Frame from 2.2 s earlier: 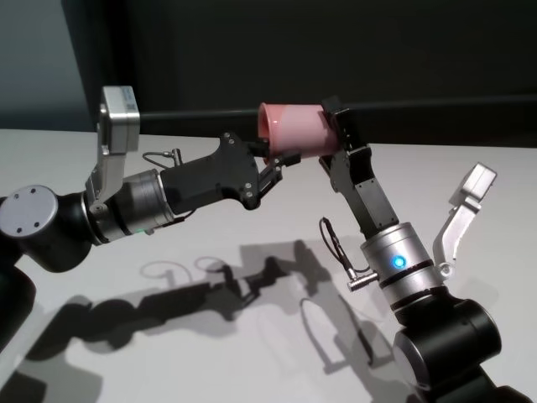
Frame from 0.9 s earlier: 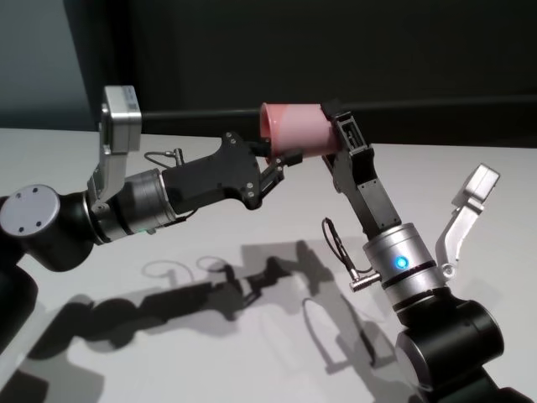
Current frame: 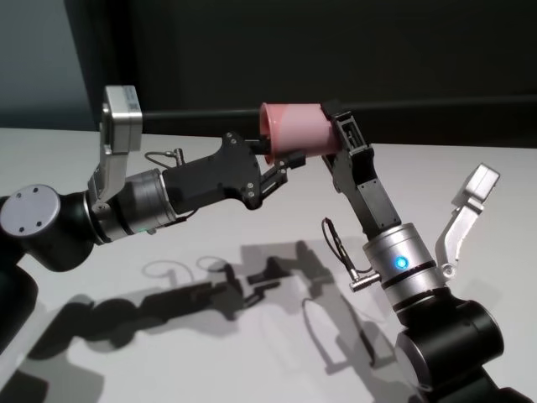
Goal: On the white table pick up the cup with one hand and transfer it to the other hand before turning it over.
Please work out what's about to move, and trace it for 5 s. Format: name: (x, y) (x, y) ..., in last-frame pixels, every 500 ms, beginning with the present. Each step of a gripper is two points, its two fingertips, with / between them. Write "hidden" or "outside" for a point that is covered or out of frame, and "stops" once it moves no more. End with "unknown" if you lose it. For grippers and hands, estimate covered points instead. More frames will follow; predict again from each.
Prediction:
pink plastic cup: (301, 132) (300, 132) (300, 132) (300, 132) (301, 132) (301, 132) (300, 132) (300, 133) (301, 133) (301, 132) (317, 129)
robot's left gripper: (301, 144)/(305, 153) (301, 136)/(312, 160) (297, 128)/(316, 169) (294, 125)/(316, 175) (276, 134)/(297, 186) (225, 136)/(251, 184) (166, 127)/(206, 163) (144, 149)/(189, 176) (140, 184)/(184, 206) (143, 202)/(186, 225) (145, 203)/(188, 227)

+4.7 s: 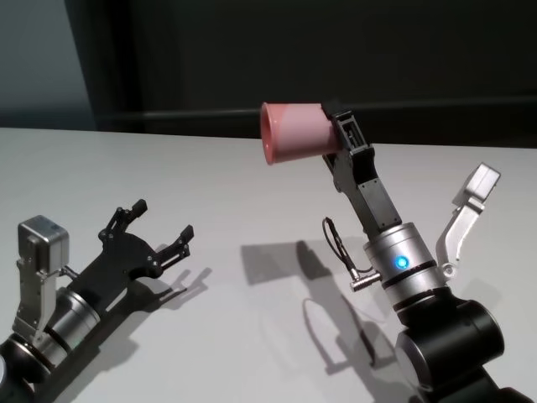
pink plastic cup: (301, 132) (328, 128) (354, 124) (373, 121) (361, 128) (357, 143) (349, 166) (326, 189) (305, 210) (296, 230) (292, 240)
robot's right gripper: (328, 103)/(320, 128) (340, 105)/(333, 130) (380, 101)/(377, 126) (396, 92)/(400, 116) (374, 95)/(392, 114) (354, 110)/(384, 121) (337, 137)/(374, 140) (312, 162)/(350, 158) (287, 184)/(323, 177) (274, 206)/(309, 196) (269, 221)/(304, 210)

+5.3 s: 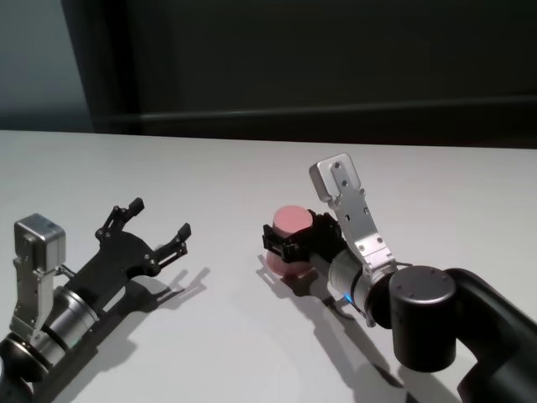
robot's right gripper: (267, 225)/(305, 213) (264, 226)/(309, 211) (264, 224)/(310, 209) (264, 209)/(311, 195) (268, 189)/(317, 173) (284, 187)/(331, 166) (311, 190)/(358, 171) (341, 197)/(389, 186) (354, 212)/(402, 203) stops

